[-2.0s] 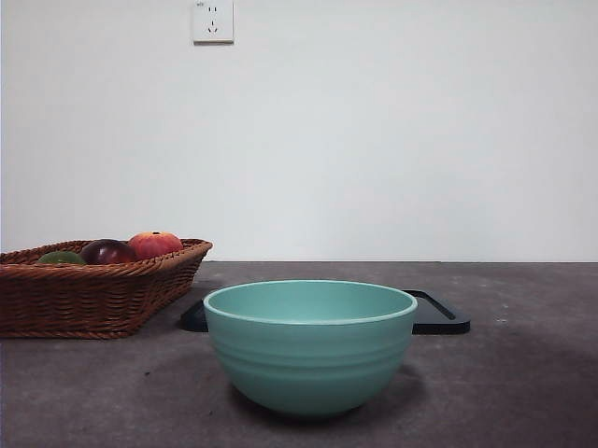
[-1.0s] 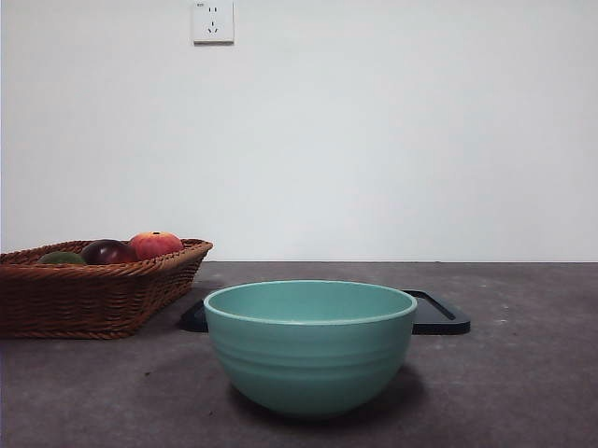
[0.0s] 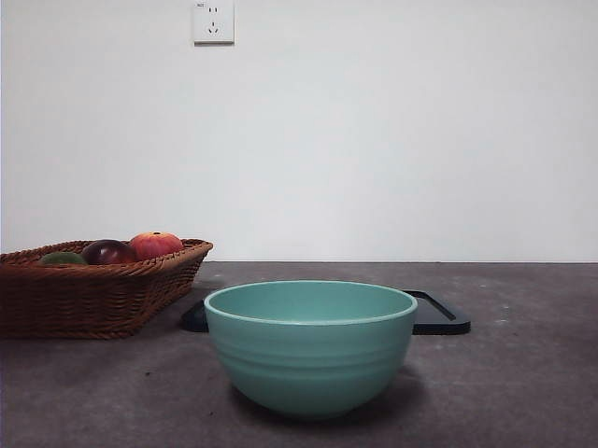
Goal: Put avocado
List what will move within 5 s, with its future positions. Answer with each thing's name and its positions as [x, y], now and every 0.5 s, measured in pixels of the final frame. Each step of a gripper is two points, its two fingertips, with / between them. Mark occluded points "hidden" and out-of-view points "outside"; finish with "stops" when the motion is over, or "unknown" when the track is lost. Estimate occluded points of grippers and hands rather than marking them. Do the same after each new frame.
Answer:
green avocado: [62, 273] [62, 273] [62, 273] [62, 273] [62, 273] [60, 272] [80, 177] [187, 117] [298, 161] [307, 296] [306, 319]
left gripper: outside outside outside [0, 191]/[80, 177] [22, 291]/[112, 278] [38, 297]/[94, 289] [61, 205]/[120, 195] [177, 164]/[240, 139] [280, 214]/[360, 185] [278, 329]/[360, 332] [267, 344]/[353, 355]

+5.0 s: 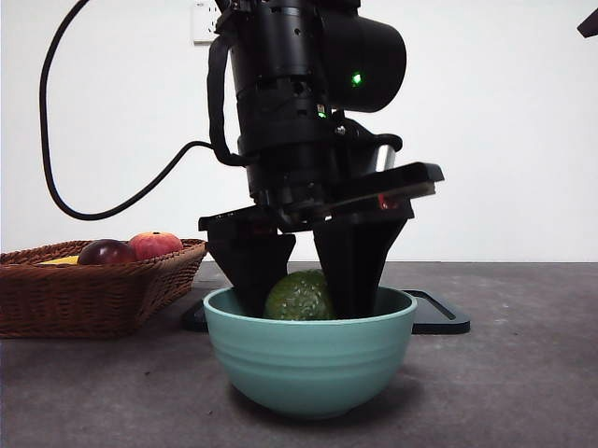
green avocado: [306, 318] [305, 327] [309, 335] [308, 336] [306, 336] [306, 336] [306, 336] [312, 334] [306, 272] [321, 276] [320, 277]
teal bowl: [309, 348] [309, 348] [309, 348] [309, 348] [309, 348] [309, 348] [309, 348] [312, 349] [306, 279] [319, 281] [319, 283]
left gripper: [267, 343]/[353, 355] [266, 321]/[369, 323] [278, 275]/[405, 259] outside outside outside outside outside outside outside outside
right gripper: [579, 32]/[596, 67] [579, 32]/[596, 67] [580, 32]/[596, 67] [577, 41]/[596, 77] [521, 92]/[566, 129] [398, 186]/[486, 221] [382, 327]/[489, 332] [385, 341]/[397, 340] [364, 274]/[372, 273] [366, 270]/[383, 271] [360, 231]/[425, 236]

